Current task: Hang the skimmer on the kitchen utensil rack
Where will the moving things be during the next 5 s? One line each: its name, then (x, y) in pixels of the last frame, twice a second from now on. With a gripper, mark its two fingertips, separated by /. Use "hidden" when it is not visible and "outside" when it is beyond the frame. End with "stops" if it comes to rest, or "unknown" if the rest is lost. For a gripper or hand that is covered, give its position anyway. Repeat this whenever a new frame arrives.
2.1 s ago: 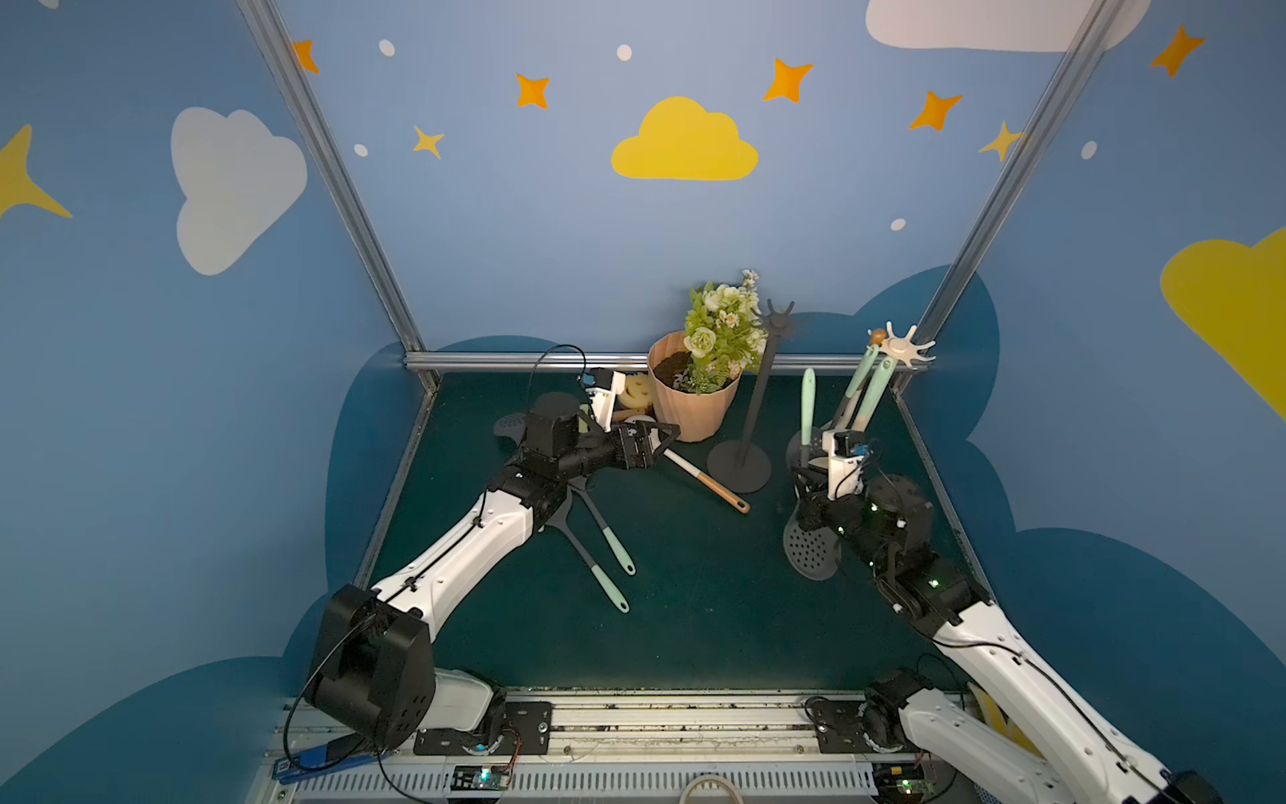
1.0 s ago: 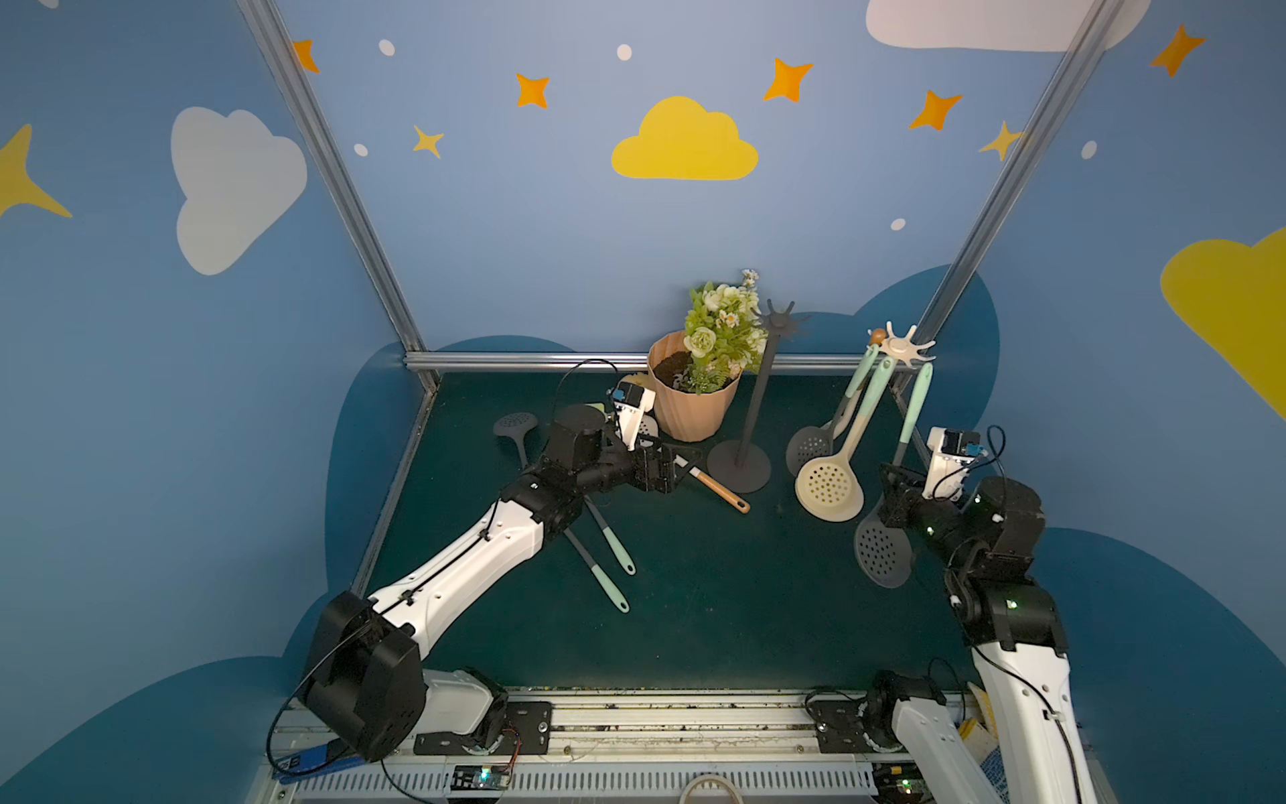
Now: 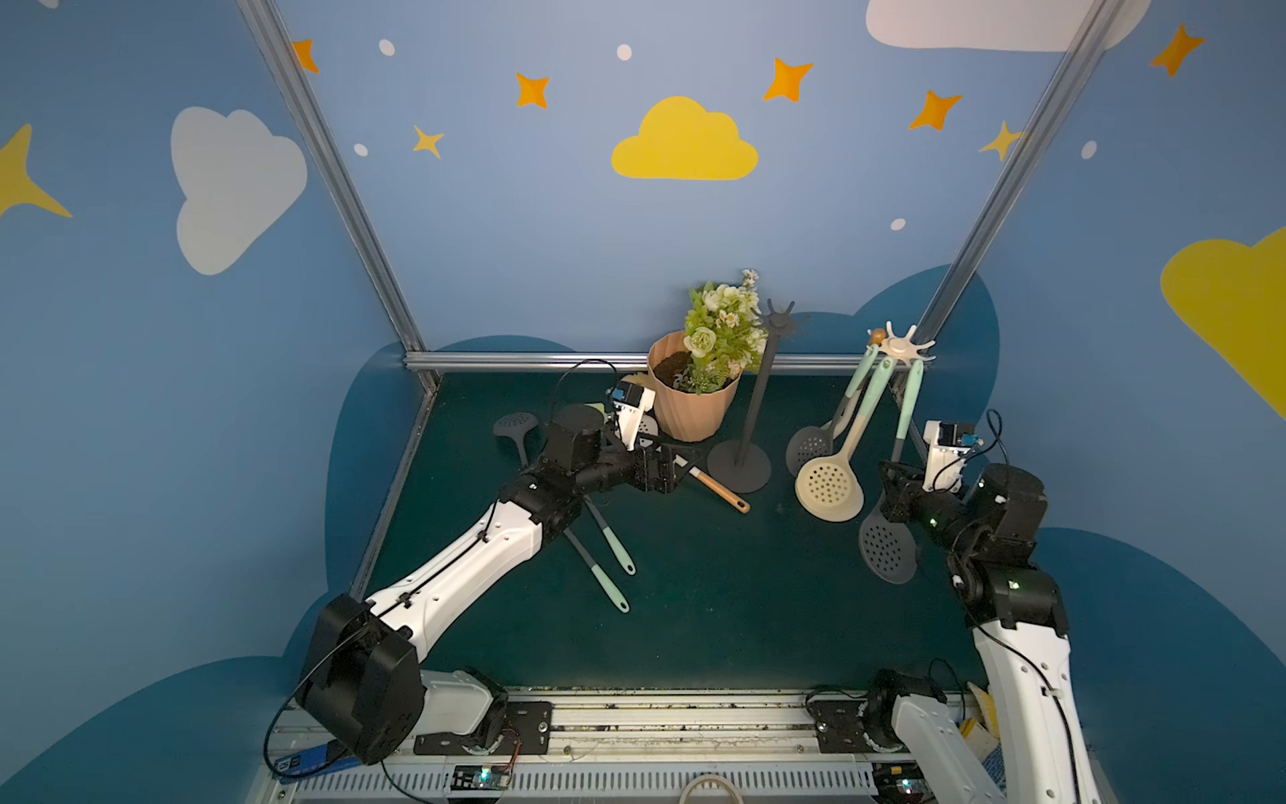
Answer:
grey skimmer with mint handle: (896, 492) (896, 488) (896, 482) (891, 474) (885, 474) (878, 476) (825, 524) (771, 515) (779, 499) stops
left gripper: (687, 460)/(683, 476) (687, 460)/(683, 476) (687, 460)/(683, 476) (687, 460)/(683, 476) (688, 461)/(684, 477) (689, 462)/(685, 478) (730, 487)/(722, 506) (757, 447)/(754, 468) (752, 433)/(754, 453) (738, 420)/(744, 438) (730, 411)/(735, 426)
right gripper: (882, 470)/(892, 462) (880, 466)/(890, 458) (878, 460)/(888, 452) (875, 462)/(885, 454) (871, 469)/(881, 461) (868, 478)/(878, 470) (811, 525)/(820, 517) (760, 524)/(770, 517) (766, 509)/(776, 501) (762, 496)/(772, 488) (759, 499)/(769, 491)

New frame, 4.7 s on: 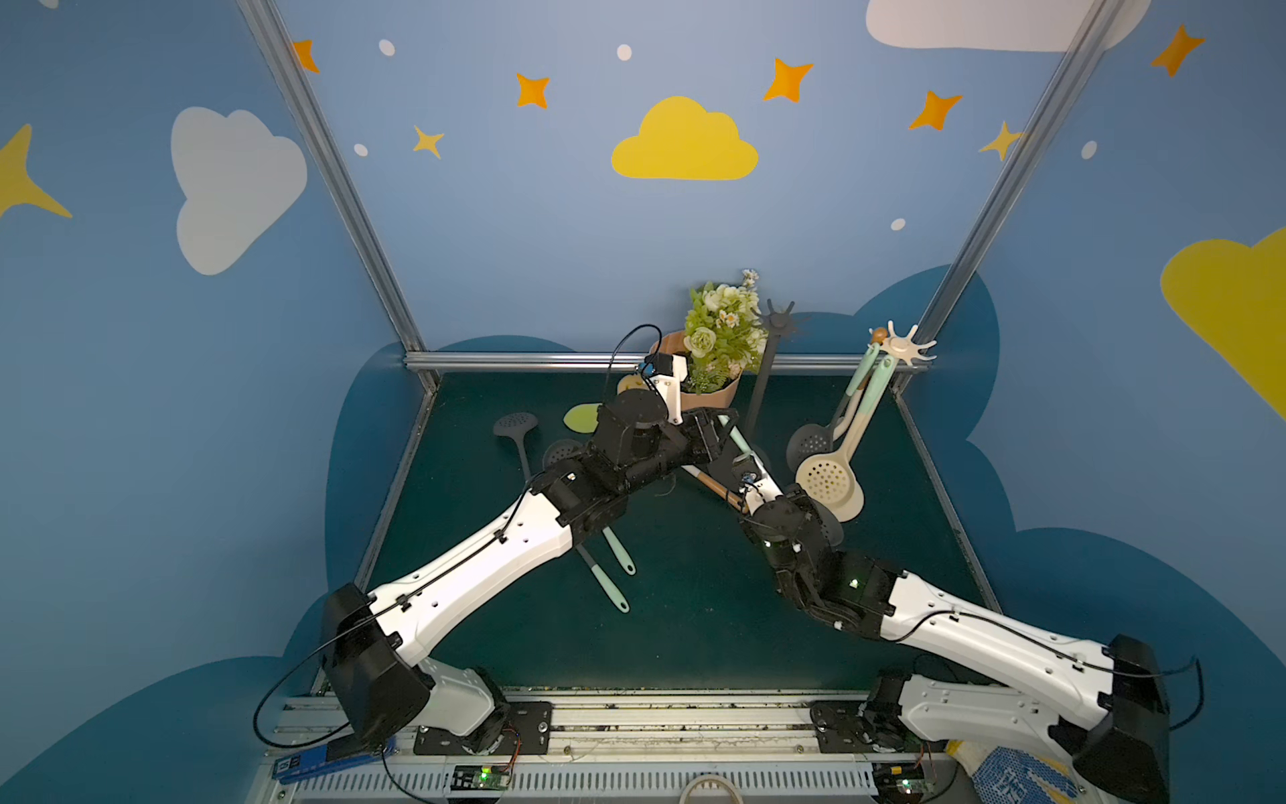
grey skimmer with mint handle: (788, 492) (771, 500) (753, 509) (749, 532) (750, 543) (759, 529) (759, 522) (747, 527) (735, 533) (723, 520) (717, 515)
left gripper: (735, 416)/(742, 432) (726, 407)/(731, 421) (717, 398)/(721, 410) (725, 414)/(726, 426) (725, 423)/(725, 435) (715, 420)/(712, 434) (717, 422)/(711, 440) (736, 433)/(729, 454) (756, 444)/(748, 468) (731, 422)/(726, 441) (709, 416)/(708, 436)
right gripper: (764, 494)/(774, 486) (757, 503)/(767, 494) (749, 511)/(760, 503) (728, 510)/(739, 502) (721, 503)/(732, 495) (740, 488)/(751, 480) (748, 482)/(757, 474) (732, 484)/(740, 476) (717, 486)/(723, 478) (697, 498)/(706, 490) (698, 496)/(708, 488)

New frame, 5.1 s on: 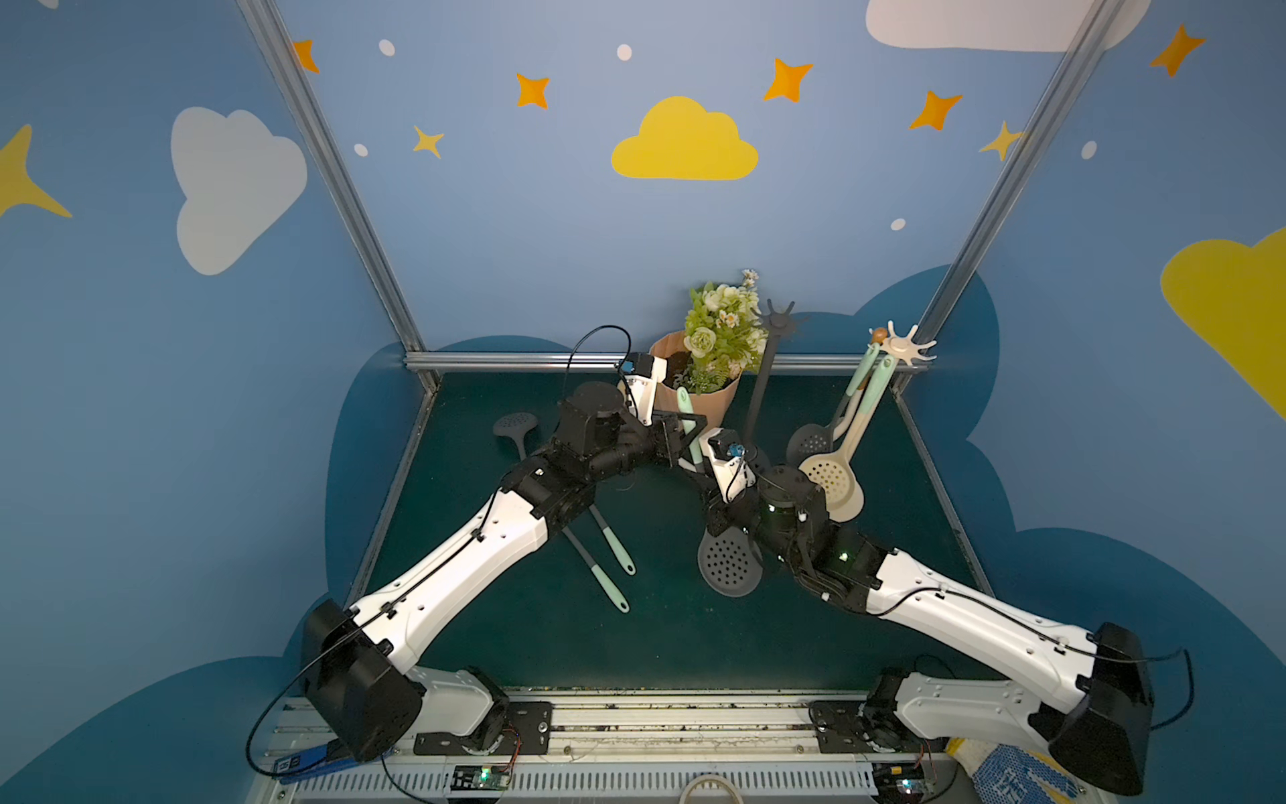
grey skimmer with mint handle: (715, 515) (771, 510) (839, 515) (904, 525) (921, 519) (916, 511) (912, 502) (907, 494) (900, 487) (894, 480) (884, 458)
left gripper: (705, 416)/(705, 436) (700, 419)/(698, 437) (692, 431)/(688, 450) (686, 453)/(681, 472) stops
right gripper: (699, 494)/(709, 486) (754, 478)/(765, 471) (823, 472)/(833, 466) (891, 476)/(901, 468) (910, 469)/(920, 461) (905, 462)/(915, 454) (900, 455)/(910, 447) (896, 450)/(906, 442) (892, 446)/(902, 438) stops

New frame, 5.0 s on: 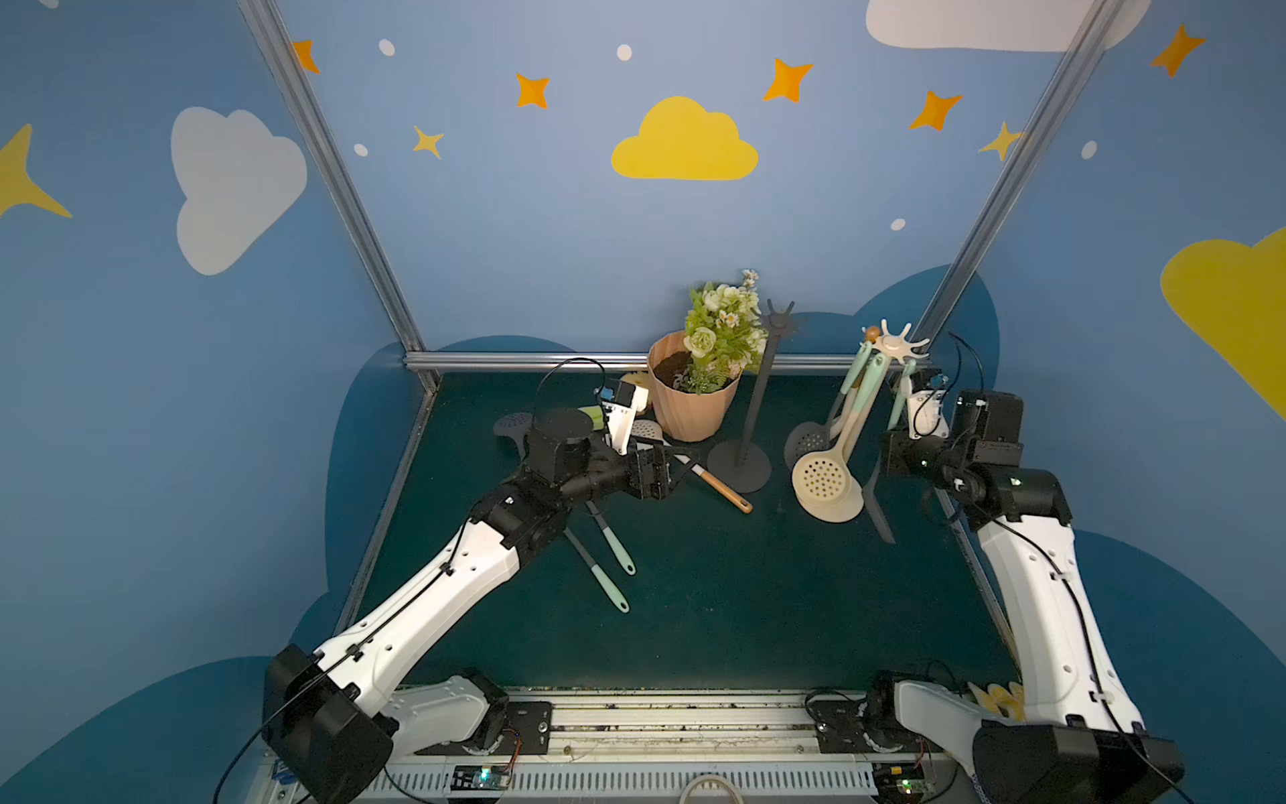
grey skimmer with mint handle: (884, 458) (882, 473) (880, 488) (877, 491) (873, 494) (890, 494) (884, 494) (878, 493) (863, 487) (836, 474) (850, 474)
left gripper: (687, 462)/(681, 480) (689, 462)/(683, 480) (691, 462)/(685, 480) (766, 483)/(756, 503) (840, 503)/(827, 525) (878, 505)/(864, 527) (877, 504)/(863, 524) (875, 503)/(862, 520) (867, 493)/(856, 507) (848, 468)/(840, 478) (872, 470)/(864, 480)
right gripper: (884, 442)/(894, 434) (881, 459)/(891, 451) (878, 476)/(888, 468) (875, 481)/(885, 473) (871, 485)/(881, 477) (886, 488)/(896, 480) (880, 486)/(891, 477) (874, 484)/(885, 474) (863, 489)/(879, 477) (844, 505)/(870, 488) (850, 523)/(876, 509)

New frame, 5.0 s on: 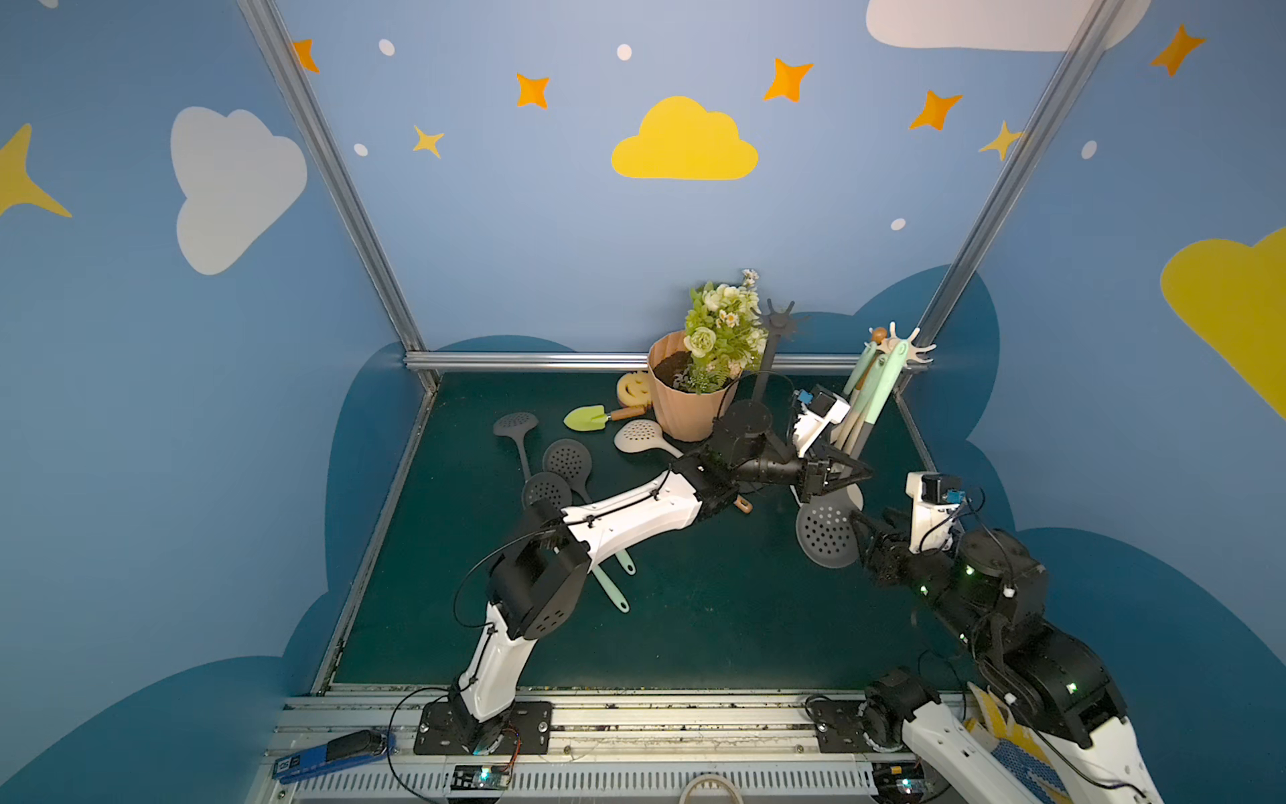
grey skimmer with mint handle: (850, 474) (861, 483) (867, 487) (866, 485) (868, 482) (872, 475) stops
left gripper: (872, 470)/(864, 480) (883, 477)/(875, 487) (889, 479)/(881, 489) (889, 478)/(881, 488) (891, 476)/(883, 486) (894, 467)/(886, 477) (897, 462)/(889, 472) (898, 461)/(890, 472) (897, 464)/(889, 477) (887, 471)/(881, 490) (870, 493)/(860, 513)
right gripper: (850, 523)/(876, 509) (855, 530)/(881, 519) (860, 533)/(887, 523) (866, 528)/(893, 519) (873, 521)/(901, 515) (878, 515)/(908, 512) (880, 513)/(910, 511) (880, 512)/(910, 510) (880, 510)/(910, 508) (877, 506)/(908, 505) (867, 516)/(893, 508)

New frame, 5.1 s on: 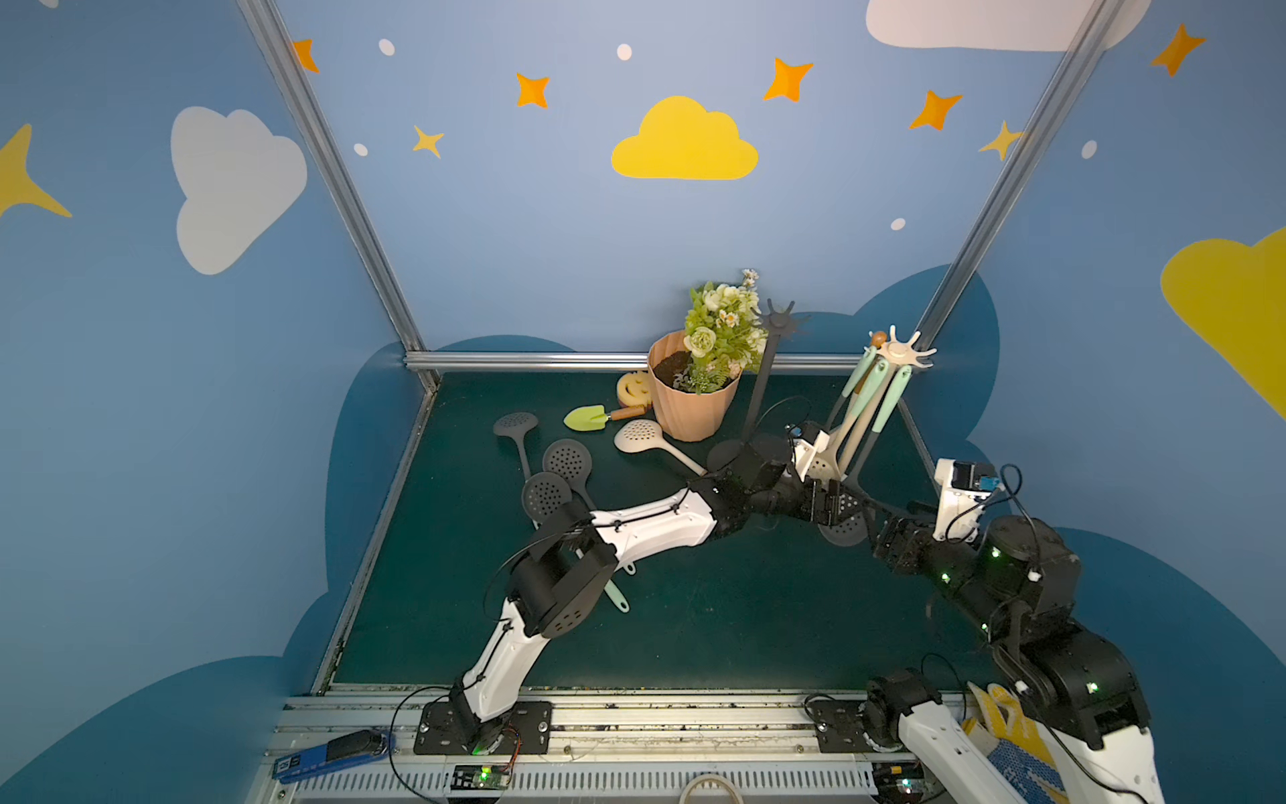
grey skimmer with mint handle: (569, 533) (569, 533) (569, 533) (569, 533) (569, 533) (569, 533) (569, 533) (569, 533) (569, 533) (583, 523) (618, 524)
left gripper: (866, 498)/(856, 519) (784, 525)/(772, 547) (669, 509)/(654, 528) (628, 503)/(608, 519) (644, 495)/(625, 513) (664, 494)/(649, 512) (641, 509)/(621, 526) (603, 538)/(579, 556) (591, 541)/(573, 557) (597, 533)/(587, 543) (624, 530)/(618, 540)
right gripper: (864, 519)/(890, 509) (808, 531)/(830, 521) (763, 552)/(783, 541) (742, 564)/(760, 552) (745, 568)/(764, 556) (752, 566)/(770, 554) (750, 562)/(768, 550) (743, 562)/(761, 550) (742, 563)/(760, 551) (742, 563)/(760, 551) (711, 546)/(731, 532)

